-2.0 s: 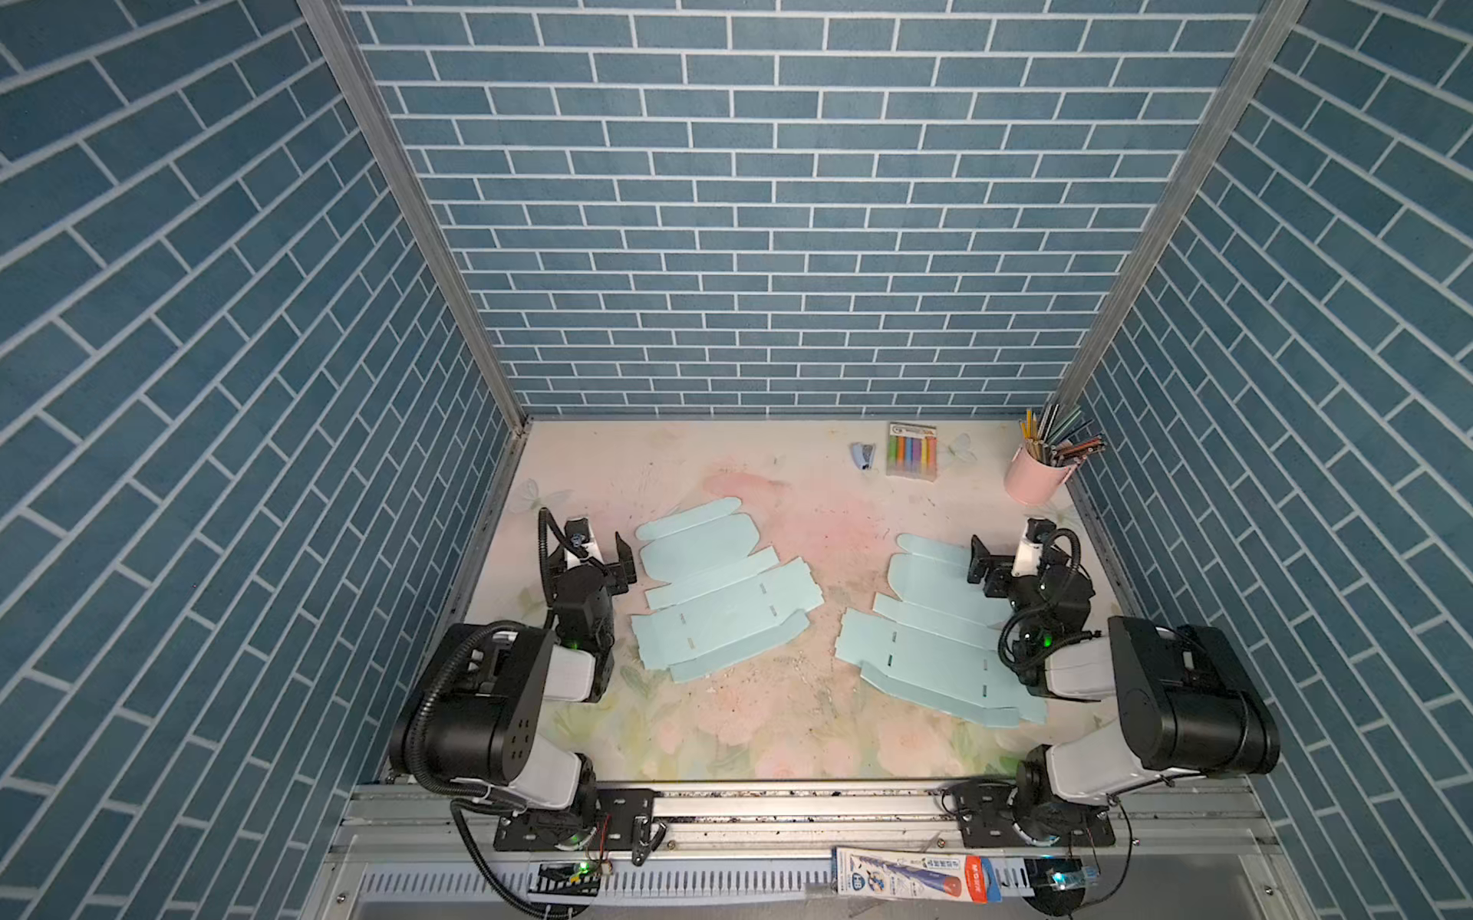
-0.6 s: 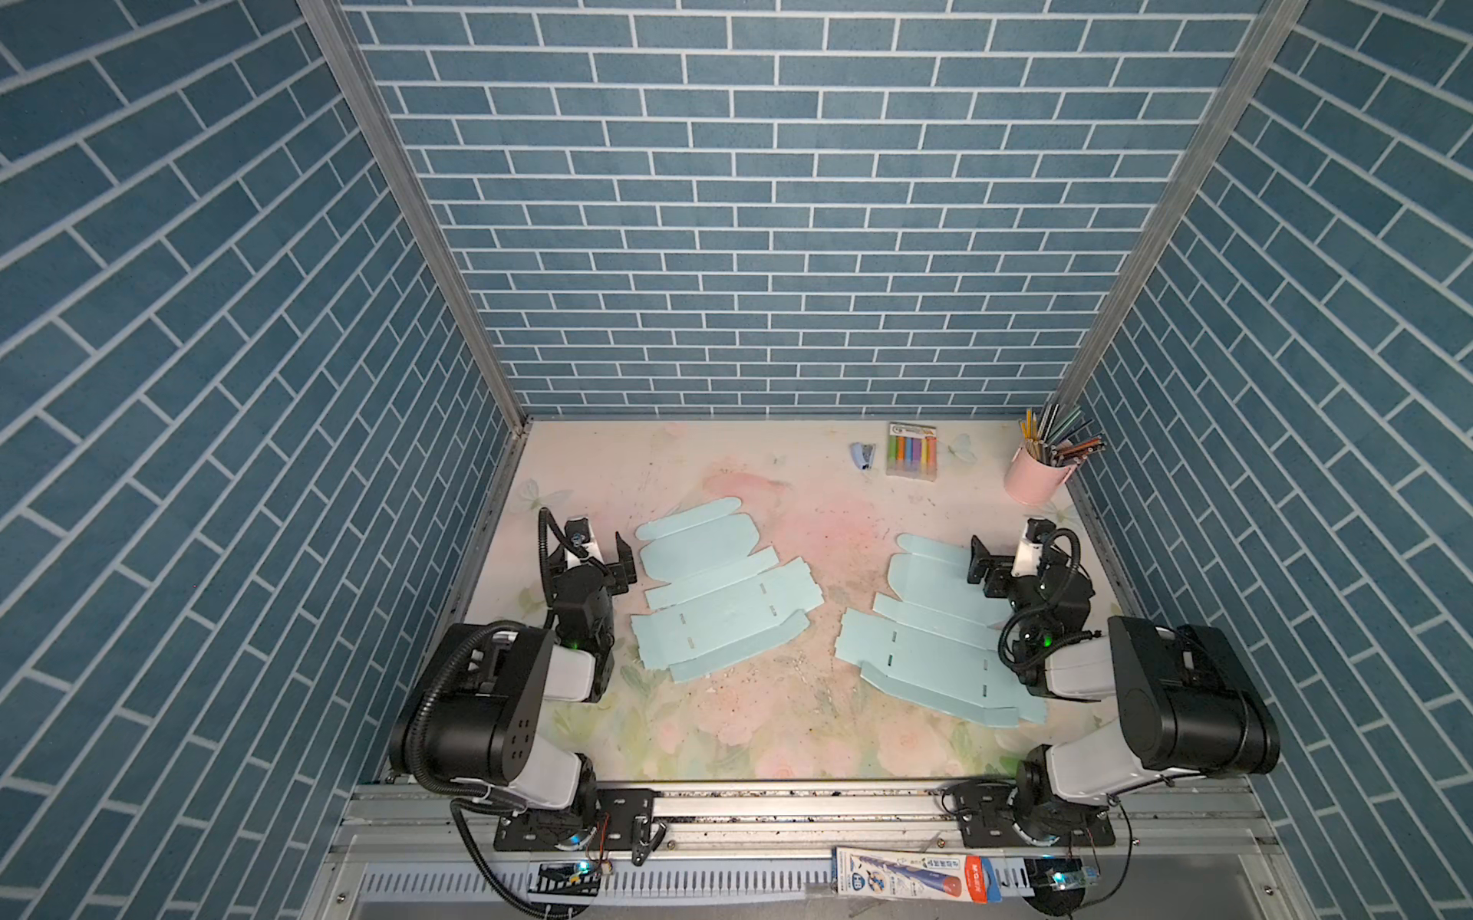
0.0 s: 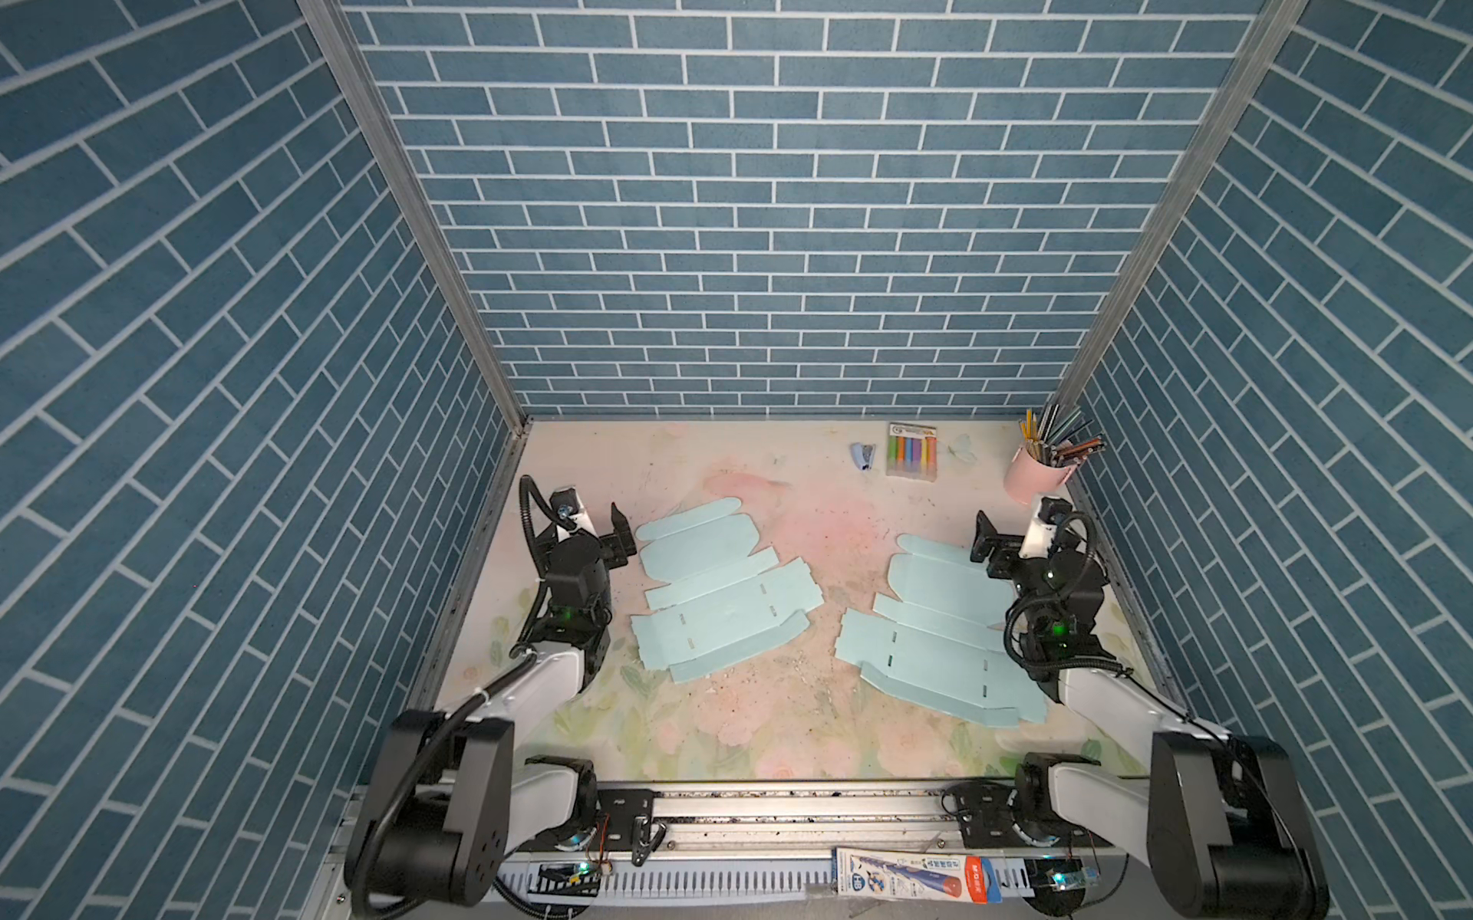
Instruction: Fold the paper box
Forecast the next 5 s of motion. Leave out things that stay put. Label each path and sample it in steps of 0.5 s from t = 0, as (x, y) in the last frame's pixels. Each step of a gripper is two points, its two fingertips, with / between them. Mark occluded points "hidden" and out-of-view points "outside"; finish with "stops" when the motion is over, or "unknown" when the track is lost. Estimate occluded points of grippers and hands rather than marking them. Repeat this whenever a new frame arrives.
light blue paper box blank: (720, 591) (720, 591) (720, 591) (734, 599) (747, 606) (753, 619) (753, 635) stops
robot's left gripper: (562, 519)/(614, 506) (686, 570)/(728, 564) (695, 624)/(736, 620) (750, 669)/(789, 671) (718, 624)/(757, 620) (730, 645)/(768, 648) (729, 678)/(767, 678) (711, 651)/(741, 647) (712, 652)/(739, 649) (716, 656)/(739, 654) (723, 660)/(745, 659)
robot's right gripper: (980, 514)/(1039, 519) (832, 587)/(871, 579) (786, 675)/(816, 676) (814, 645)/(842, 655) (810, 640)/(841, 650) (798, 632)/(832, 639) (795, 605)/(818, 606) (806, 627)/(826, 628) (816, 632)/(827, 633) (815, 629)/(823, 630) (824, 617)/(825, 617)

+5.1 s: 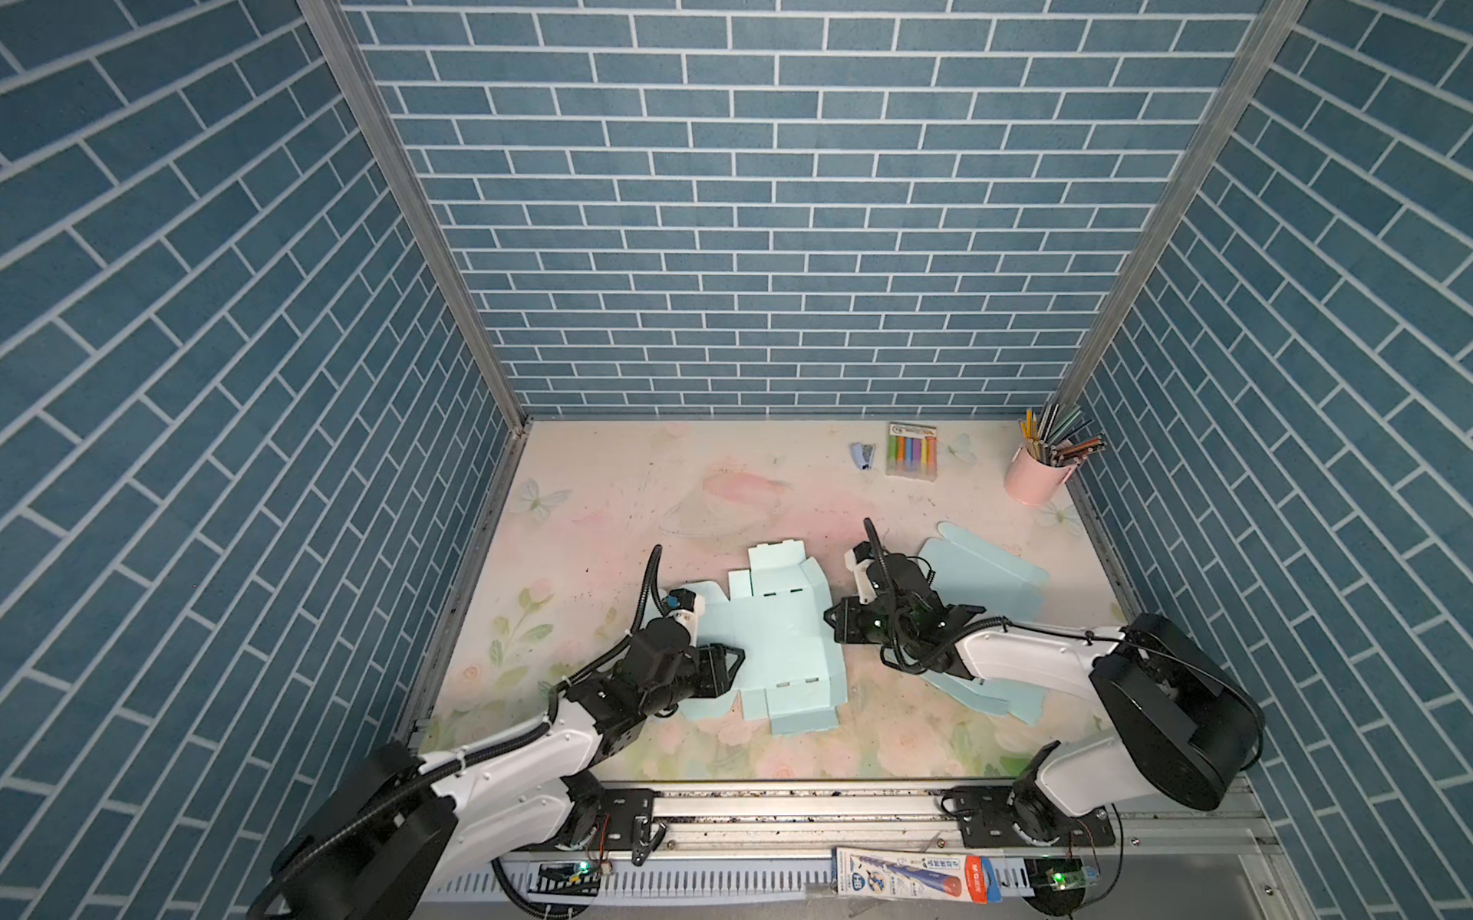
light blue paper box blank: (757, 642) (764, 640) (766, 638) (764, 635) (759, 637) (758, 636) (762, 632) (774, 640) (780, 644) (785, 646) (789, 653)
robot's left gripper: (722, 657)/(743, 656) (722, 647)/(730, 646) (727, 605)/(727, 605) (734, 570)/(734, 570) (761, 528)/(761, 528) (769, 523)/(769, 523) (775, 561)/(775, 561) (700, 579)/(700, 579) (714, 590)/(714, 590) (734, 602)/(734, 602) (712, 599)/(712, 599)
robot's right gripper: (826, 615)/(828, 615) (830, 605)/(831, 605) (837, 596)/(839, 596) (828, 581)/(830, 581) (817, 579)/(819, 578) (815, 578)/(816, 577) (812, 569)/(813, 568) (821, 572)/(822, 570) (815, 575)/(816, 574) (802, 572)/(803, 570) (801, 595)/(801, 593)

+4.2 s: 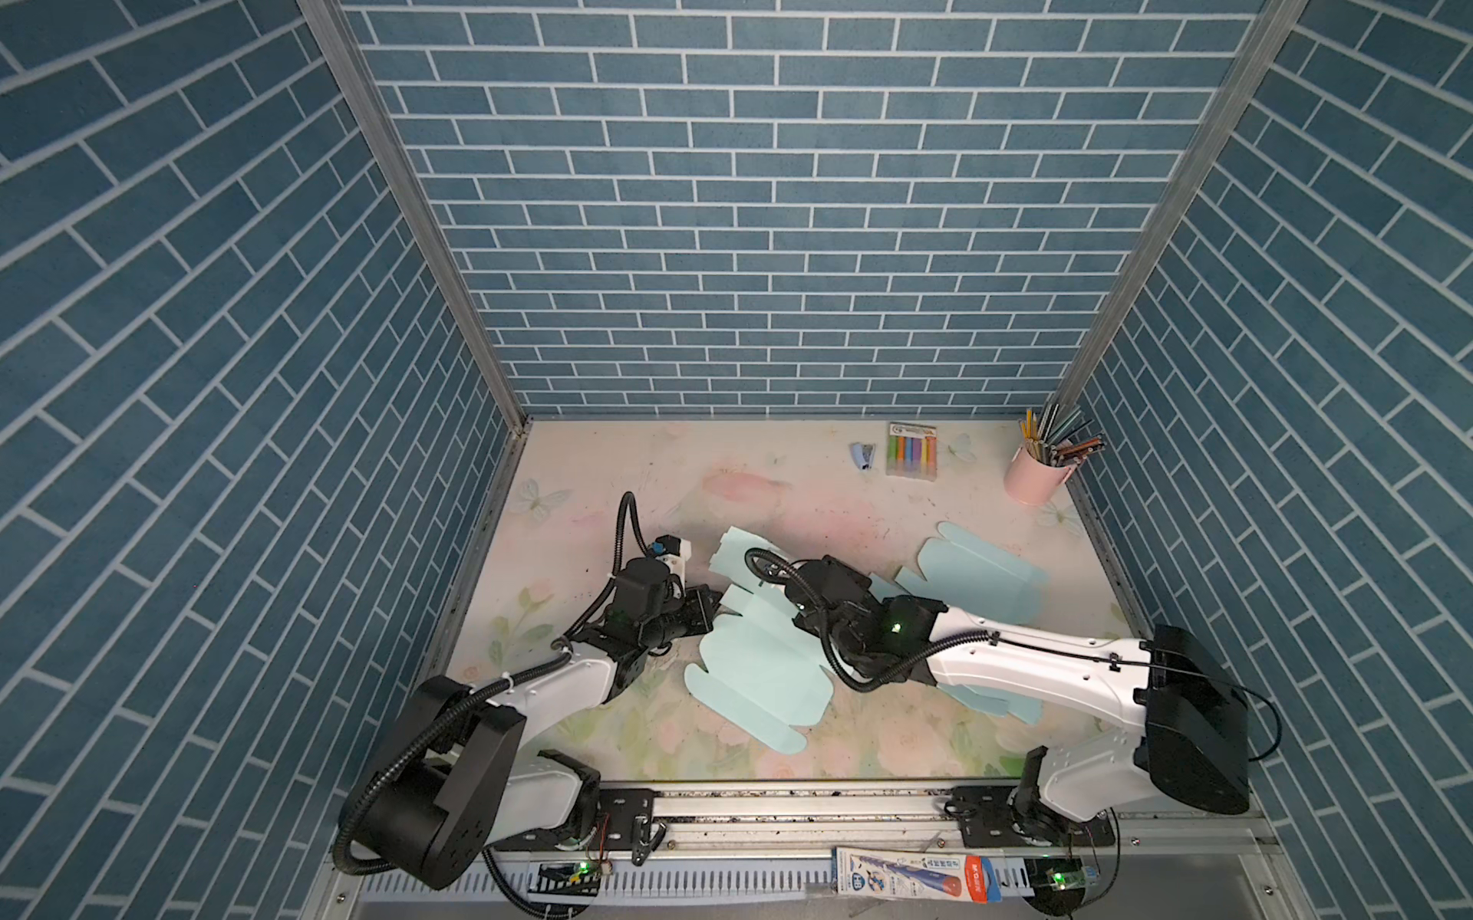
light blue paper box blank: (782, 642) (786, 649) (790, 655) (794, 662) (792, 658) (794, 662) (794, 665) (794, 665) (792, 670) (788, 684) (787, 687)
robot's left gripper: (722, 597)/(722, 597) (737, 611)/(737, 611) (687, 578)/(687, 578) (695, 566)/(695, 566) (718, 598)/(718, 598) (728, 628)/(728, 628) (722, 643)/(735, 646) (732, 634)/(747, 640) (729, 624)/(749, 634) (740, 628)/(744, 630) (738, 613)/(741, 615)
robot's right gripper: (811, 572)/(812, 571) (799, 572)/(800, 570) (795, 593)/(795, 591) (784, 599)/(784, 598) (781, 594)/(781, 593) (780, 606)/(780, 605) (778, 609)/(778, 608) (776, 612)/(776, 611) (776, 615)/(776, 614) (774, 620)/(774, 618) (759, 640)/(778, 598)

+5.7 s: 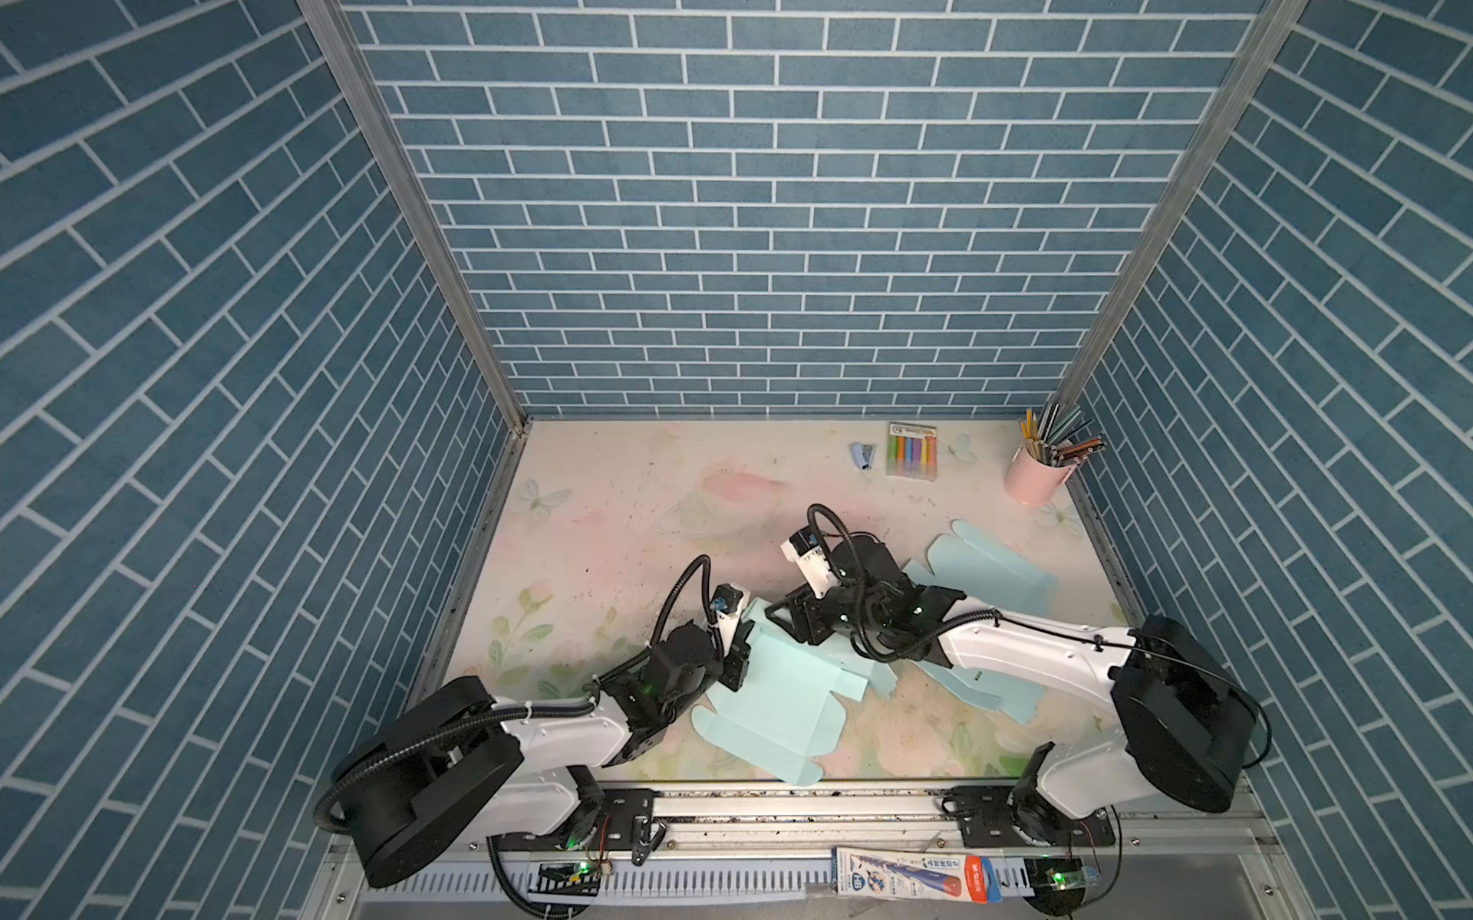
robot's right gripper: (768, 612)/(787, 599) (766, 625)/(780, 618) (768, 626)/(780, 621) (765, 634)/(777, 630) (770, 631)/(782, 628) (804, 597)/(821, 594) (799, 609)/(809, 607) (784, 643)/(793, 640) (796, 649)/(804, 648) stops

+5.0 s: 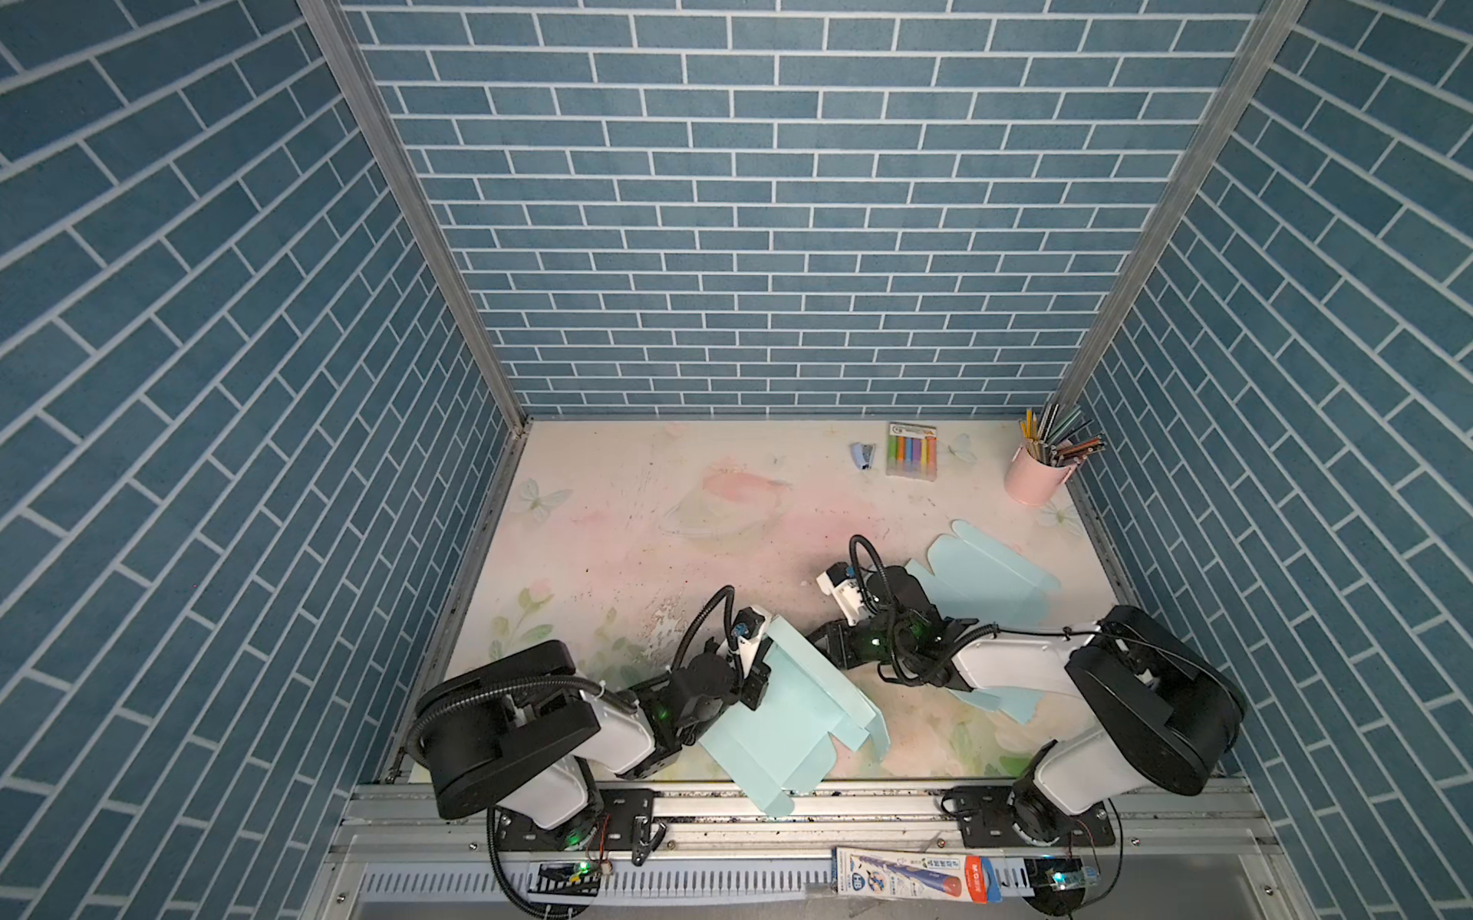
light blue paper box blank: (782, 713) (780, 713) (789, 681) (776, 667) (770, 663) (759, 636) (761, 614) (771, 617) (760, 613) (761, 622) (766, 639)
robot's left gripper: (770, 636)/(772, 637) (770, 637)/(771, 638) (748, 616)/(750, 617) (731, 607)/(733, 607) (728, 607)/(730, 607) (705, 586)/(707, 586) (692, 559)/(694, 559) (712, 564)/(714, 564) (703, 568)/(704, 569) (704, 567)/(705, 567) (718, 580)/(720, 581)
robot's right gripper: (797, 648)/(805, 646) (797, 648)/(805, 646) (840, 570)/(850, 565) (844, 609)/(847, 608) (829, 620)/(831, 619) (825, 605)/(838, 596) (849, 610)/(852, 608) (819, 578)/(821, 576) (807, 594)/(817, 581) (889, 562)/(907, 547) (836, 612)/(845, 590)

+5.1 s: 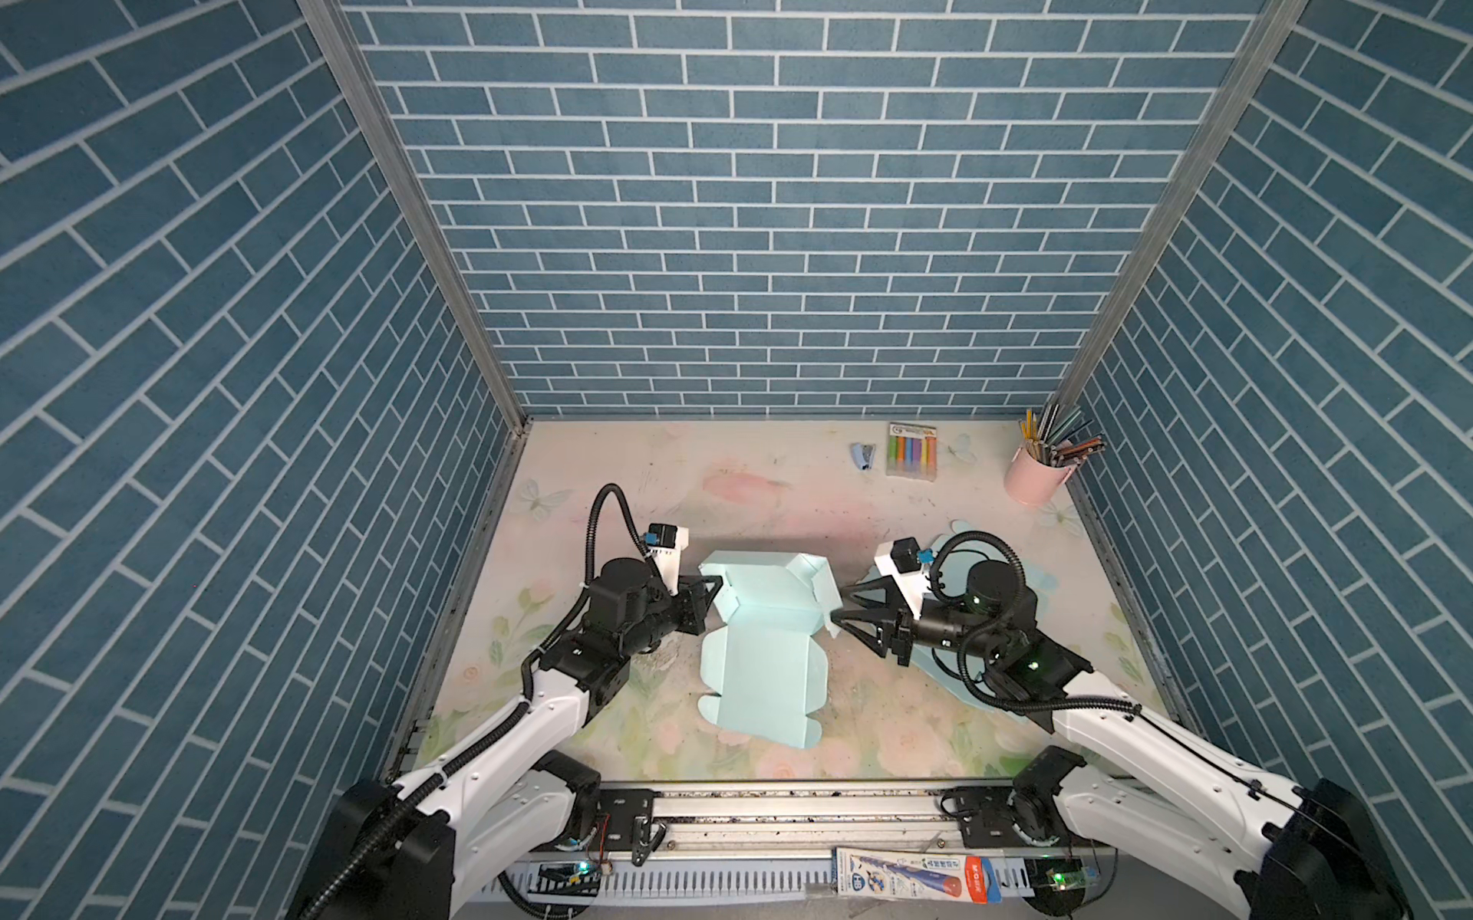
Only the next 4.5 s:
light blue paper box blank: (766, 642) (759, 644) (764, 636) (774, 631) (782, 632) (786, 631) (785, 628) (780, 628) (785, 647) (794, 671)
robot's left gripper: (720, 580)/(721, 581) (720, 584)/(722, 584) (701, 591)/(703, 591) (706, 593)/(707, 592) (717, 597)/(719, 596) (720, 594)/(722, 594) (721, 591)/(723, 591) (718, 587)/(719, 587) (720, 591)/(722, 591) (755, 604)/(756, 605)
robot's right gripper: (833, 614)/(841, 592) (798, 604)/(809, 584) (773, 585)/(791, 573) (790, 558)/(793, 556) (804, 557)/(807, 556) (808, 556)/(816, 553) (810, 550)/(812, 549) (804, 568)/(832, 557) (838, 558)/(872, 546) (823, 556)/(845, 550)

